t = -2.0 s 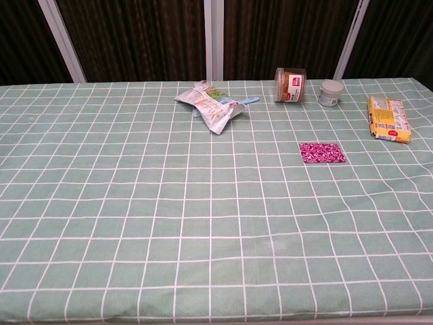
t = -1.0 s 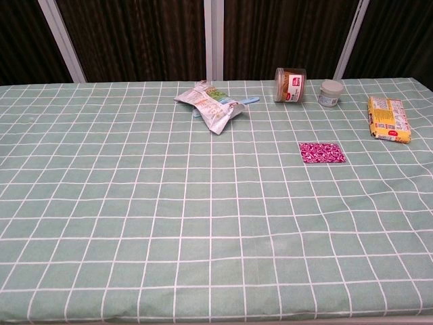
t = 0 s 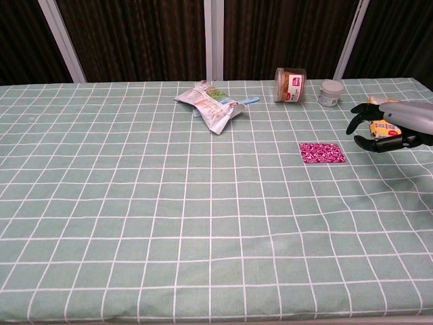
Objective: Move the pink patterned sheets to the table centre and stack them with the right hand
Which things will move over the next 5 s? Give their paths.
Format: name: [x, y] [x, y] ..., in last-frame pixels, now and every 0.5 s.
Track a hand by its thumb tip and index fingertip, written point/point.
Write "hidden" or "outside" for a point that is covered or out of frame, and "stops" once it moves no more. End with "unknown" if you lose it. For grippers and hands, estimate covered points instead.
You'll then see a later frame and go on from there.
pink patterned sheet: [322, 153] [322, 153] [304, 155] [294, 157] [293, 158] [275, 162] [260, 166] stops
pink patterned sheet: [322, 153] [322, 153] [319, 154] [317, 154] [317, 154] [317, 154] [317, 154] [314, 154] [317, 171] [319, 177] [319, 177]
right robot hand: [355, 137]/[348, 133] [334, 148]/[330, 146] [309, 154]/[306, 151] [272, 165]/[269, 160] [310, 153]/[306, 148] [294, 164]/[291, 158] [294, 156]/[290, 150] [310, 156]/[306, 150] [326, 175]/[319, 166] [338, 170]/[327, 150] [332, 162]/[319, 137]

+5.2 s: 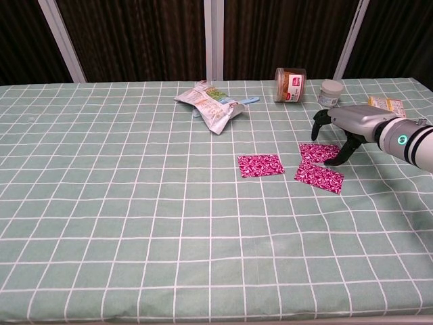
pink patterned sheet: [321, 153] [321, 152] [322, 153] [321, 153] [304, 150] [273, 153] [256, 162] stops
right robot hand: [325, 162]/[313, 139] [323, 163]/[315, 141] [325, 164]/[315, 141] [324, 164]/[316, 142] [308, 161]/[298, 138] [279, 163]/[268, 140] [261, 173]/[250, 150] [264, 174]/[252, 152] [270, 170]/[256, 143] [298, 174]/[287, 144] [320, 186]/[312, 157]

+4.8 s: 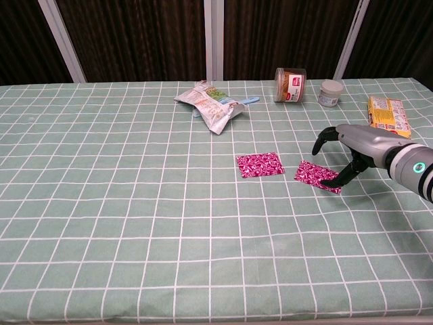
pink patterned sheet: [319, 177] [319, 177] [317, 176] [316, 169] [289, 159] [261, 159] [255, 161] stops
right robot hand: [322, 182]/[313, 154] [317, 191]/[311, 162] [317, 190]/[312, 162] [317, 181]/[312, 157] [296, 169]/[286, 148] [269, 167]/[255, 147] [261, 169]/[244, 148] [260, 169]/[242, 149] [262, 172]/[244, 150] [273, 164]/[254, 139] [308, 130]/[288, 97]

